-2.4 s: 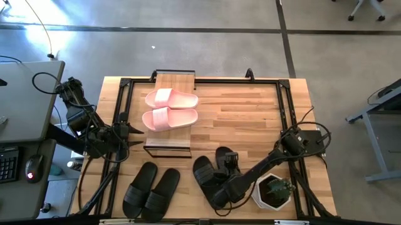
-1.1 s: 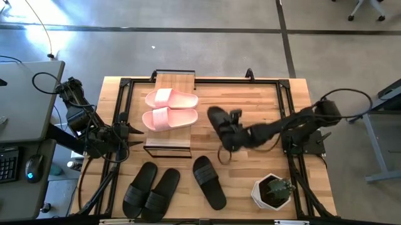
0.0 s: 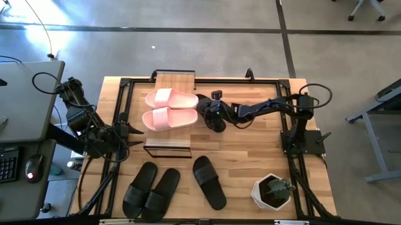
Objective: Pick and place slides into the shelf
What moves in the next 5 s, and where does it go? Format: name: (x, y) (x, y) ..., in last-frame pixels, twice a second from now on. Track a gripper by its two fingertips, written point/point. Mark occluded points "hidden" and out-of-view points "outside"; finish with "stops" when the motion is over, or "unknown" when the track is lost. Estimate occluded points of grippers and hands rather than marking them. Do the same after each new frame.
black slide sandal: (210, 113) (211, 113) (211, 113) (211, 113) (211, 113) (210, 113) (210, 112) (208, 109) (207, 104) (205, 103) (204, 103)
robot's right gripper: (207, 103)/(207, 103) (206, 107)/(206, 103) (209, 108)/(209, 103) (216, 108)/(217, 102) (223, 127)/(224, 125) (224, 132)/(224, 132) (219, 133)/(219, 133) (222, 119)/(222, 119) (219, 109)/(219, 109) (226, 105)/(226, 105) (225, 106)/(225, 106)

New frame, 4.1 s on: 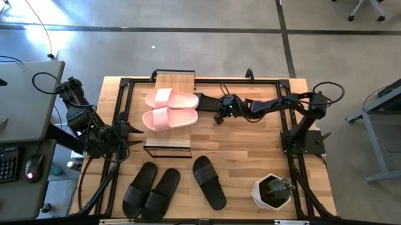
black slide sandal: (206, 103) (205, 103) (203, 103) (195, 103) (186, 102) (184, 102) (183, 101) (181, 100) (179, 99) stops
robot's right gripper: (217, 108)/(217, 108) (228, 105)/(228, 105) (223, 106)/(223, 106) (215, 105)/(215, 105) (206, 103)/(206, 103) (203, 100)/(203, 100) (205, 110)/(205, 110) (202, 108)/(202, 108) (200, 107)/(200, 107) (197, 106)/(197, 106) (200, 102)/(200, 102)

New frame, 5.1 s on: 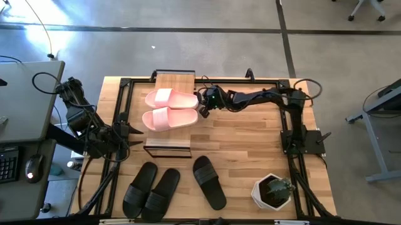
black slide sandal: (209, 182) (209, 182) (209, 182) (209, 182) (209, 182) (209, 180) (209, 179) (210, 180) (212, 182) (211, 179) (200, 152)
robot's left gripper: (144, 134)/(144, 141) (143, 139)/(143, 146) (144, 143)/(144, 151) (146, 143)/(145, 150) (146, 142)/(146, 149) (146, 141)/(146, 149) (146, 141)/(146, 148) (146, 141)/(146, 149) (146, 142)/(145, 149) (149, 139)/(148, 147) (146, 122)/(148, 130)
robot's right gripper: (202, 102)/(202, 102) (211, 108)/(211, 108) (212, 149)/(212, 149) (213, 167)/(211, 161) (212, 183)/(209, 177) (208, 174)/(206, 169) (207, 170)/(207, 169) (208, 174)/(208, 174) (211, 174)/(211, 174) (208, 161)/(208, 161) (201, 114)/(201, 114)

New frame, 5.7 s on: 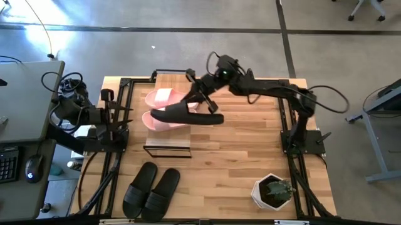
black slide sandal: (185, 116) (176, 115) (183, 115) (200, 113) (216, 113) (221, 115) (222, 123) (217, 122) (210, 121) (205, 120) (204, 118)
robot's right gripper: (183, 103)/(183, 103) (168, 102)/(168, 102) (175, 103)/(175, 103) (196, 99)/(196, 99) (217, 101)/(217, 101) (220, 102)/(220, 102) (222, 111)/(222, 111) (214, 113)/(214, 113) (207, 111)/(207, 111) (201, 110)/(201, 110) (204, 109)/(202, 105)

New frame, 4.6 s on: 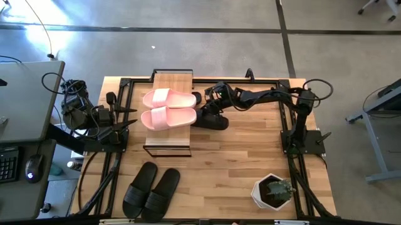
black slide sandal: (204, 119) (204, 118) (204, 116) (203, 116) (202, 116) (199, 116) (196, 116) (192, 116) (186, 116) (181, 117) (177, 117)
robot's right gripper: (201, 110)/(201, 109) (204, 109)/(203, 104) (210, 105)/(210, 100) (230, 109)/(230, 109) (232, 114)/(232, 114) (225, 115)/(225, 115) (221, 113)/(221, 113) (214, 114)/(214, 114) (212, 115)/(212, 115) (204, 118)/(204, 118) (202, 115)/(202, 115)

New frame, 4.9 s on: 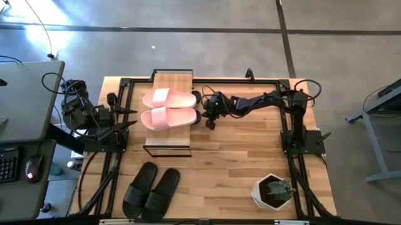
robot's left gripper: (138, 113)/(139, 121) (138, 113)/(139, 121) (138, 115)/(139, 123) (138, 115)/(139, 123) (139, 117)/(139, 126) (143, 126)/(143, 132) (135, 115)/(135, 115) (114, 73)/(114, 73) (106, 118)/(106, 118) (90, 164)/(90, 164) (120, 196)/(120, 196)
robot's right gripper: (202, 115)/(202, 115) (201, 124)/(201, 124) (196, 127)/(196, 127) (194, 122)/(194, 122) (195, 119)/(195, 119) (194, 121)/(194, 121) (194, 121)/(194, 121) (194, 121)/(194, 121) (194, 121)/(194, 121) (194, 123)/(194, 123) (194, 124)/(194, 124)

